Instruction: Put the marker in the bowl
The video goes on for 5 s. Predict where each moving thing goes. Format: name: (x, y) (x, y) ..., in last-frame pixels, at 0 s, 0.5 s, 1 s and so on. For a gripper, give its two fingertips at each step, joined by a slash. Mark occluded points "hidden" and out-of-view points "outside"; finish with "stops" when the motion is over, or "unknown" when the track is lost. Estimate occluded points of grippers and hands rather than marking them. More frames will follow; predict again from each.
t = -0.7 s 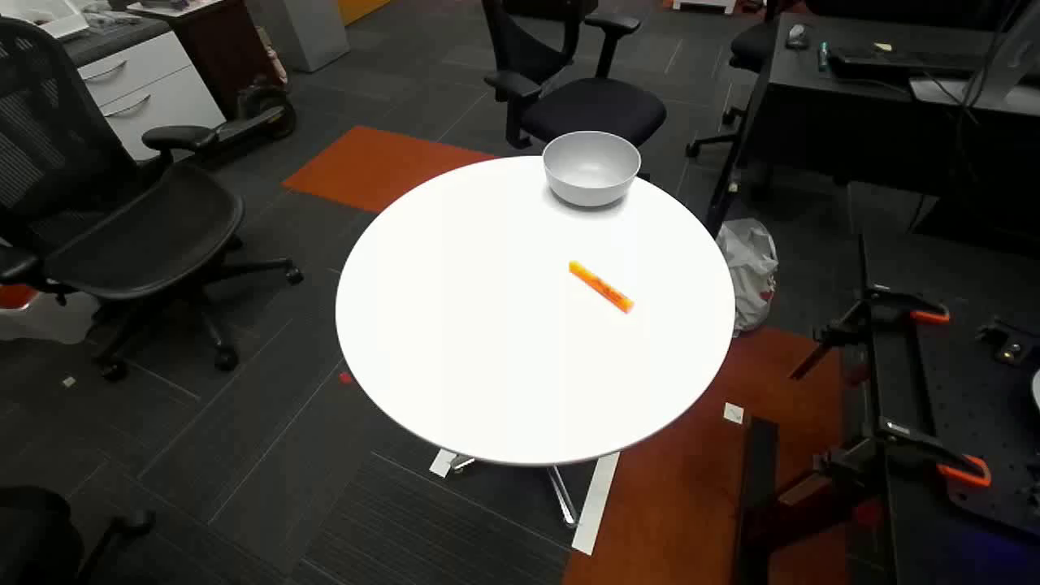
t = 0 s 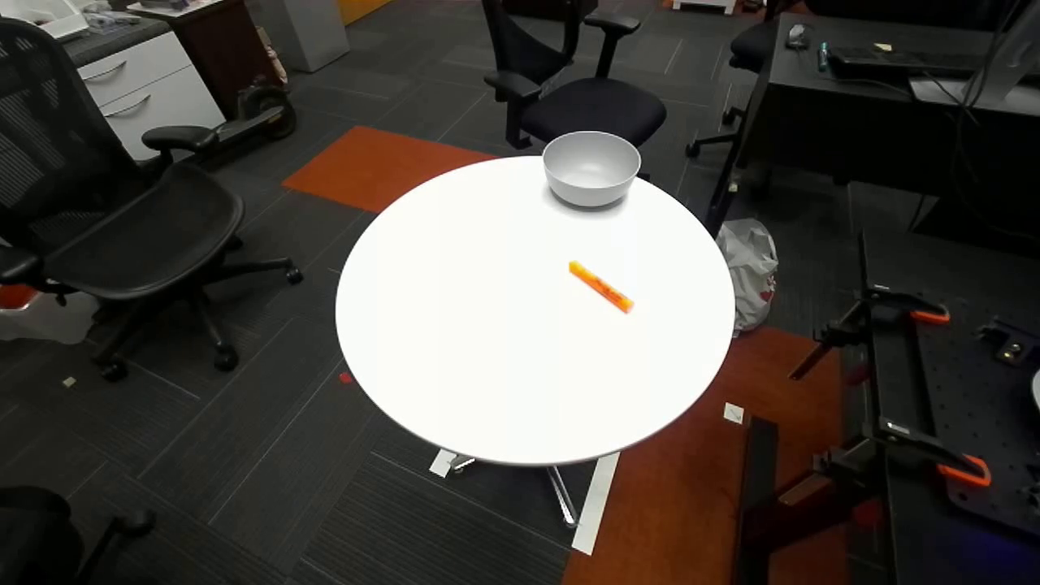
orange marker: (601, 286) (601, 286) (601, 286) (601, 286) (601, 286) (601, 286) (602, 285) (604, 283) (598, 258) (576, 163) (577, 92)
gripper: outside (861, 2)/(878, 9) (754, 111)/(744, 137) (683, 176)/(658, 208) (644, 228)/(611, 260) (622, 247)/(584, 276) (614, 253)/(579, 276) (601, 265)/(588, 273) (592, 256)/(584, 261) (567, 140)/(557, 142) (573, 62)/(562, 61)

